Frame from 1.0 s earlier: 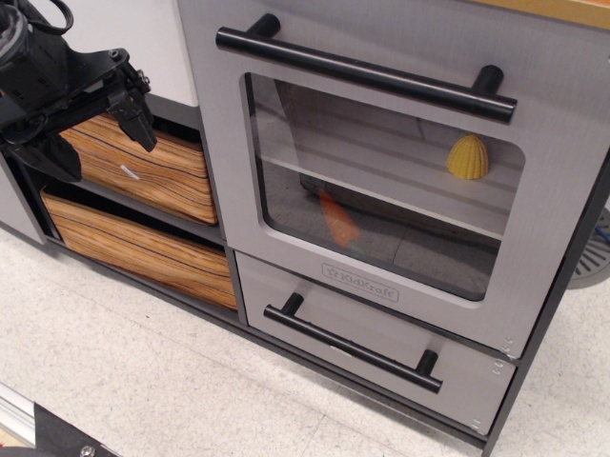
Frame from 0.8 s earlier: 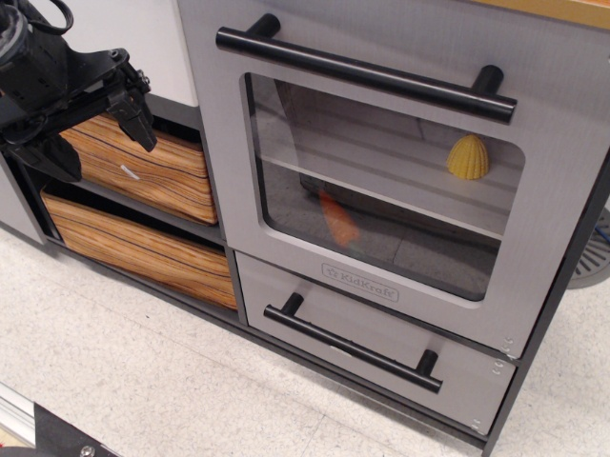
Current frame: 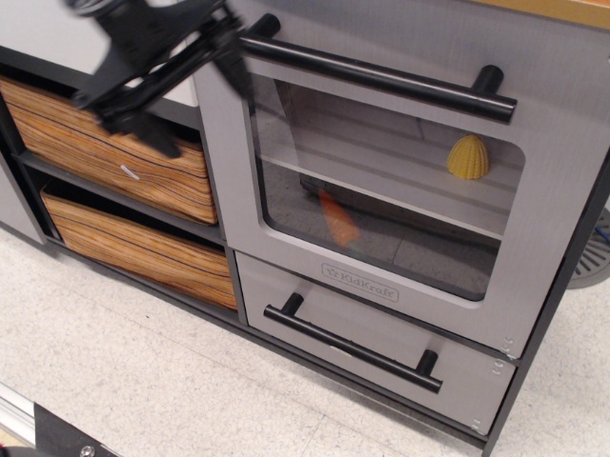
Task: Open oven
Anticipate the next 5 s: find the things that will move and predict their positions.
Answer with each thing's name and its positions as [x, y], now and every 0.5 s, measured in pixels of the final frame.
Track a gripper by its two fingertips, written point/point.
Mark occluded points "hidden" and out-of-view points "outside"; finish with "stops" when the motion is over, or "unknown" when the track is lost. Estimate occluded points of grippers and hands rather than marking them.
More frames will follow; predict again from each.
gray oven door with window and black handle: [378, 160] [378, 160] [378, 160] [365, 171] [355, 181] [354, 182] [353, 182] [353, 184] [353, 185] [352, 186] [350, 198]
black robot gripper: [252, 103]/[177, 157] [302, 57]/[243, 119] [308, 49]/[257, 115] [298, 82]/[241, 152] [289, 103]/[224, 171] [215, 84]/[142, 149] [149, 147]/[71, 195] [90, 163]/[17, 197] [62, 140]/[0, 173] [105, 112]/[42, 151] [160, 103]/[94, 145]

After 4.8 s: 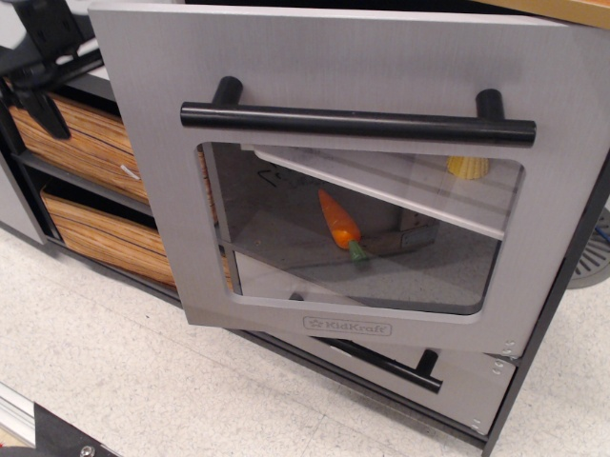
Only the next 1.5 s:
gray oven door with window and black handle: [352, 187] [348, 215] [343, 243] [339, 271]
black robot gripper: [132, 95]/[67, 138] [202, 115]/[135, 156] [272, 134]/[203, 174] [342, 153]/[270, 192]

